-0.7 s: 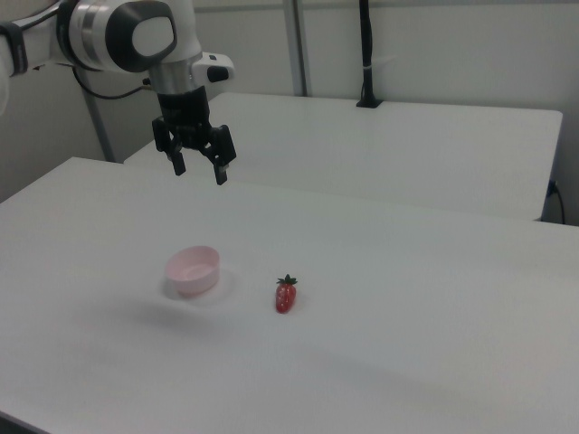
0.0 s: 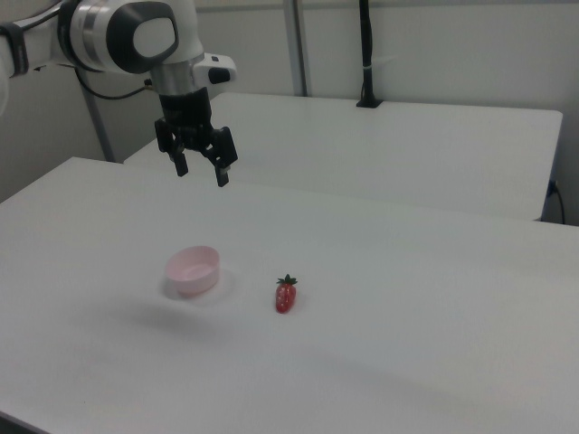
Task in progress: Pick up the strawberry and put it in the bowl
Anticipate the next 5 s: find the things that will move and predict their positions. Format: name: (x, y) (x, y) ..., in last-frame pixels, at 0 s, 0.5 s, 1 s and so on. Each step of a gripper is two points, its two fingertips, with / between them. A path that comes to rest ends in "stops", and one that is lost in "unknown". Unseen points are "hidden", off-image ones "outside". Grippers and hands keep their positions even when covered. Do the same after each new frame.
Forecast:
red strawberry: (286, 295) (286, 295) (286, 295) (286, 295) (287, 295) (288, 296) (252, 267) (216, 237) (198, 247) (200, 270) (204, 271)
gripper: (223, 184)/(186, 175) (254, 199)/(215, 191) (296, 258)/(259, 252) (309, 292)/(278, 289) (306, 297)/(276, 295) (303, 301)/(280, 299) (302, 285)/(283, 284) (253, 232)/(233, 232) (196, 244)/(177, 243) (207, 241)/(173, 239) (211, 194)/(177, 185)

